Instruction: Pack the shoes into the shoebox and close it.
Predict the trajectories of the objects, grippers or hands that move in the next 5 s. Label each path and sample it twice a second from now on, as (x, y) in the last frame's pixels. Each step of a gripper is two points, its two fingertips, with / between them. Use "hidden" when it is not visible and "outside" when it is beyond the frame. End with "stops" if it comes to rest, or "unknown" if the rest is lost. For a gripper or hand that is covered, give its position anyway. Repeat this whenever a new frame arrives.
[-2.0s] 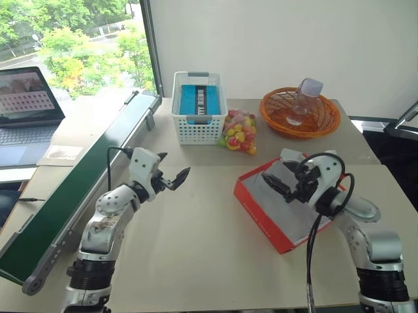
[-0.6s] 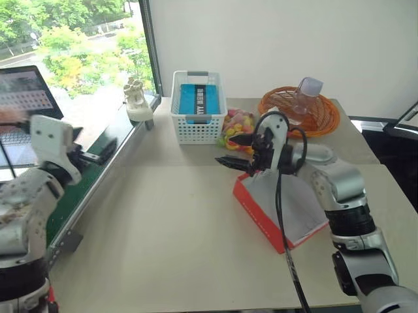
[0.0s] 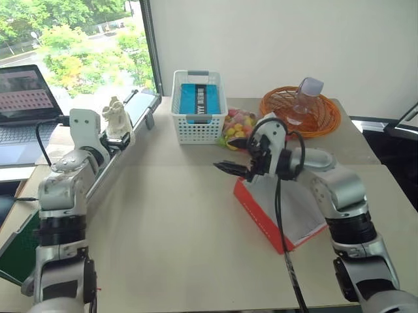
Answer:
cream perforated shoe: (120, 124) (103, 151) (103, 142) (158, 115) (236, 110) (240, 112) (248, 113) (275, 138) (297, 171) (302, 186) (309, 199)
red shoebox with hinged lid: (292, 202) (292, 202) (296, 204) (295, 203) (293, 201) (293, 201) (293, 201) (293, 201) (293, 201) (296, 202) (304, 207)
left gripper: (100, 131)/(129, 133) (99, 135)/(125, 140) (100, 126)/(112, 128) (161, 99)/(171, 100) (246, 94)/(255, 96) (254, 96)/(263, 99) (246, 108)/(267, 112) (236, 115)/(250, 131) (220, 129)/(232, 145) stops
right gripper: (228, 143)/(213, 164) (233, 140)/(217, 161) (232, 138)/(217, 159) (247, 115)/(235, 126) (273, 83)/(265, 81) (274, 85)/(266, 83) (276, 86)/(271, 86) (288, 106)/(283, 109) (286, 139)/(282, 144) (286, 156)/(282, 162) (289, 171)/(284, 178)

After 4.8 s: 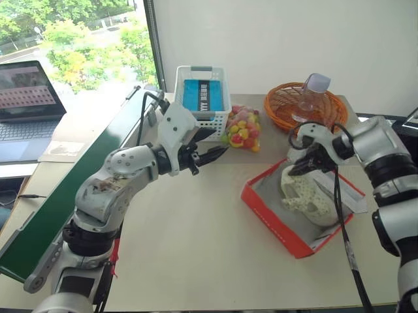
cream perforated shoe: (310, 196) (307, 203) (300, 201) (296, 200) (295, 200) (295, 200) (293, 200) (293, 200) (296, 201) stops
cream perforated shoe: hidden hidden hidden hidden hidden (136, 95) (117, 114) (99, 134) (89, 147) (92, 149) (108, 127)
red shoebox with hinged lid: (300, 204) (308, 211) (304, 207) (301, 205) (300, 205) (300, 205) (298, 204) (298, 204) (301, 205) stops
left gripper: (217, 130)/(229, 147) (221, 127)/(233, 145) (191, 119)/(210, 138) (148, 112)/(174, 128) (128, 128)/(155, 139) (108, 145)/(135, 149) (85, 146)/(112, 150) (66, 153)/(93, 156) (71, 156)/(95, 158) (87, 154)/(102, 156) (109, 131)/(119, 134)
right gripper: (292, 168)/(287, 174) (285, 174)/(280, 185) (266, 146)/(258, 162) (240, 131)/(231, 152) (228, 135)/(214, 154) (215, 138)/(198, 155) (210, 138)/(192, 156) (207, 138)/(190, 156) (210, 136)/(193, 155) (211, 135)/(194, 154) (212, 126)/(193, 140)

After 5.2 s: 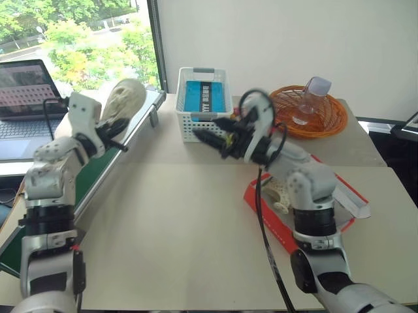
cream perforated shoe: (118, 112) (216, 104) (228, 105) (235, 103) (258, 106) (303, 154) (302, 193) (297, 199) (298, 204) (295, 210) (293, 212)
left gripper: (120, 117)/(129, 119) (210, 117)/(219, 119) (220, 117)/(230, 120) (225, 122)/(233, 127) (224, 133)/(234, 148) (222, 141)/(231, 156) (217, 142)/(227, 157) (209, 144)/(218, 159) (210, 162)/(216, 180) (209, 167)/(214, 187) (209, 169)/(214, 189)
right gripper: (212, 121)/(192, 130) (251, 85)/(238, 84) (251, 89)/(240, 89) (252, 87)/(247, 91) (273, 82)/(269, 84) (304, 129)/(300, 132) (294, 168)/(290, 172) (287, 175)/(283, 179) (287, 183)/(283, 187) (280, 193)/(276, 196) (276, 199)/(273, 202)

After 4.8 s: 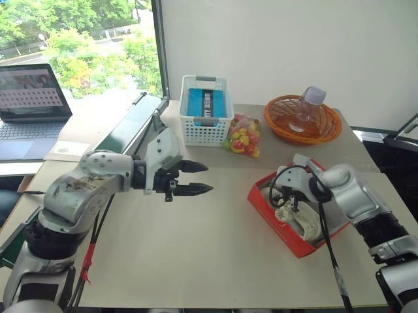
cream perforated shoe: (298, 205) (297, 203) (299, 199) (296, 201) (293, 203) (295, 205) (297, 206) (293, 203) (292, 202) (287, 198) (287, 198)
cream perforated shoe: (293, 213) (292, 211) (294, 207) (288, 211) (283, 216) (285, 217) (287, 218) (284, 215) (283, 213) (277, 210) (277, 210)
red shoebox with hinged lid: (304, 205) (302, 205) (304, 203) (298, 205) (294, 207) (297, 207) (300, 209) (297, 206) (295, 204) (289, 201) (289, 201)
left gripper: (208, 168)/(214, 188) (210, 171)/(215, 190) (212, 172)/(216, 192) (213, 173)/(217, 193) (216, 171)/(220, 192) (219, 175)/(223, 195) (233, 177)/(233, 197) (237, 174)/(237, 203) (228, 170)/(230, 201) (220, 169)/(225, 200) (217, 170)/(223, 202)
right gripper: (276, 197)/(272, 200) (277, 201)/(274, 204) (281, 201)/(278, 204) (273, 198)/(269, 202) (265, 193)/(258, 208) (278, 179)/(265, 195) (351, 182)/(340, 186) (385, 237)/(379, 235) (372, 242)/(369, 248) (353, 228)/(354, 239) (336, 212)/(337, 221)

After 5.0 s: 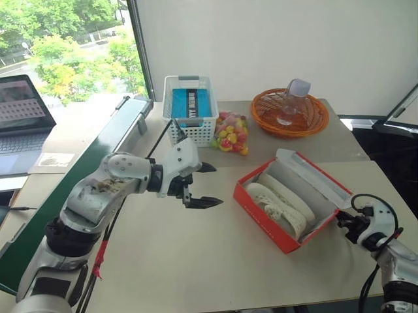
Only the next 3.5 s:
red shoebox with hinged lid: (289, 201) (307, 186) (298, 196) (289, 206) (287, 207) (289, 207) stops
left gripper: (217, 170)/(223, 202) (217, 162)/(225, 194) (217, 161)/(225, 192) (217, 160)/(224, 191) (214, 162)/(221, 192) (210, 168)/(217, 197) (192, 160)/(206, 184) (180, 166)/(198, 187)
right gripper: (336, 212)/(337, 221) (359, 196)/(354, 204) (320, 192)/(316, 198) (282, 189)/(278, 192) (275, 195)/(271, 199) (295, 155)/(278, 175) (309, 182)/(292, 202) (314, 187)/(295, 203)

